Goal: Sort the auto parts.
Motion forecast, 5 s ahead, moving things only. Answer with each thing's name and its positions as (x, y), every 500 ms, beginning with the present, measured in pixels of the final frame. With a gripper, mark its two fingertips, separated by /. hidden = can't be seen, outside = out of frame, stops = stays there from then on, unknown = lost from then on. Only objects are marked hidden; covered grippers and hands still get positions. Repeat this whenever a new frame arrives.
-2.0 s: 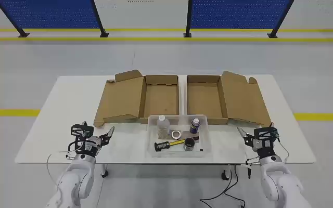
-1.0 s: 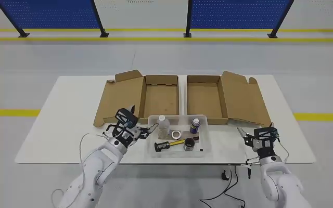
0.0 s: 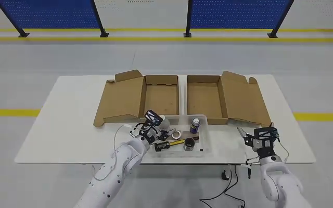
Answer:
clear plastic bottle: (163, 127) (166, 126) (168, 125) (169, 124) (170, 123) (173, 134) (173, 140) (175, 128) (174, 111) (171, 98) (169, 85)
robot's left gripper: (162, 113)/(183, 133) (168, 117)/(185, 134) (168, 118)/(184, 133) (169, 119)/(181, 130) (172, 117)/(184, 128) (178, 126)/(190, 142) (177, 133)/(189, 151) (179, 121)/(192, 138) (177, 95)/(192, 107) (169, 84)/(182, 92) (169, 84)/(182, 91)

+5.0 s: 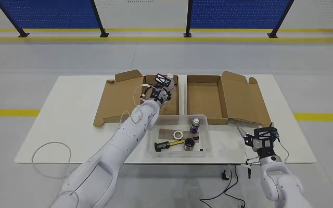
clear plastic bottle: (169, 85) (165, 89) (161, 94) (158, 98) stops
robot's left gripper: (169, 84)/(182, 91) (164, 86)/(177, 92) (160, 91)/(174, 97) (158, 83)/(180, 94) (155, 77)/(179, 87) (149, 73)/(174, 84) (160, 93)/(184, 114) (183, 114)/(201, 139) (191, 119)/(204, 135) (193, 121)/(205, 135) (196, 119)/(205, 129)

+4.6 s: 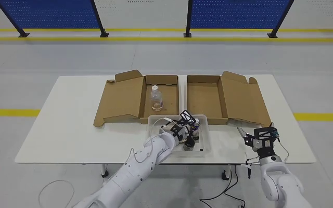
blue spray can: (195, 126) (195, 125) (195, 125) (195, 125) (196, 124) (198, 122) stops
robot's left gripper: (193, 120)/(205, 134) (196, 119)/(206, 130) (198, 121)/(206, 130) (198, 120)/(207, 130) (198, 120)/(207, 129) (204, 124)/(204, 124) (203, 123)/(206, 127) (198, 118)/(209, 131) (192, 115)/(203, 129) (187, 129)/(195, 144) (189, 128)/(199, 145)

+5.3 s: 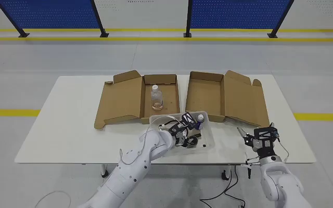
metal cylindrical sleeve: (192, 142) (190, 142) (189, 145) (188, 144) (187, 139) (187, 133) (181, 126) (166, 122) (158, 114) (154, 109) (151, 108)
robot's left gripper: (190, 129)/(199, 144) (191, 133)/(197, 146) (189, 135)/(194, 147) (189, 138)/(193, 149) (191, 143)/(191, 144) (193, 140)/(193, 141) (187, 125)/(187, 126) (169, 117)/(169, 118) (162, 108)/(163, 108) (155, 104)/(156, 104) (155, 104)/(156, 105)

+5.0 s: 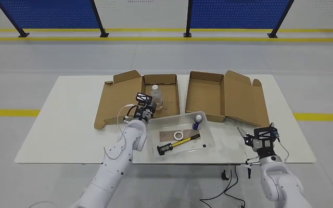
metal cylindrical sleeve: (151, 108) (149, 108) (149, 109) (150, 111) (152, 113) stops
robot's left gripper: (155, 104)/(156, 105) (153, 104)/(154, 104) (151, 105)/(154, 106) (143, 99)/(167, 107) (147, 94)/(172, 103) (130, 98)/(157, 107) (115, 102)/(144, 110) stops
robot's right gripper: (242, 110)/(277, 106) (242, 110)/(277, 106) (242, 110)/(277, 106) (242, 110)/(277, 106) (242, 110)/(277, 106) (242, 110)/(277, 106) (242, 110)/(277, 106) (239, 109)/(273, 104) (209, 110)/(240, 98) (190, 109)/(217, 95) (189, 107)/(213, 95)

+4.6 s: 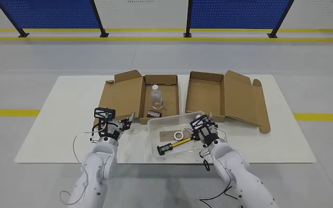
blue spray can: (197, 123) (197, 123) (197, 123) (197, 123) (197, 123) (197, 123) (197, 123) (195, 122) (192, 123) (189, 125) (197, 128)
robot's right gripper: (189, 109)/(216, 95) (188, 106)/(214, 95) (186, 105)/(209, 95) (184, 104)/(208, 95) (185, 103)/(209, 96) (184, 104)/(207, 97) (185, 105)/(207, 99) (186, 104)/(201, 99) (188, 102)/(197, 99) (184, 105)/(193, 100) (190, 117)/(197, 110)

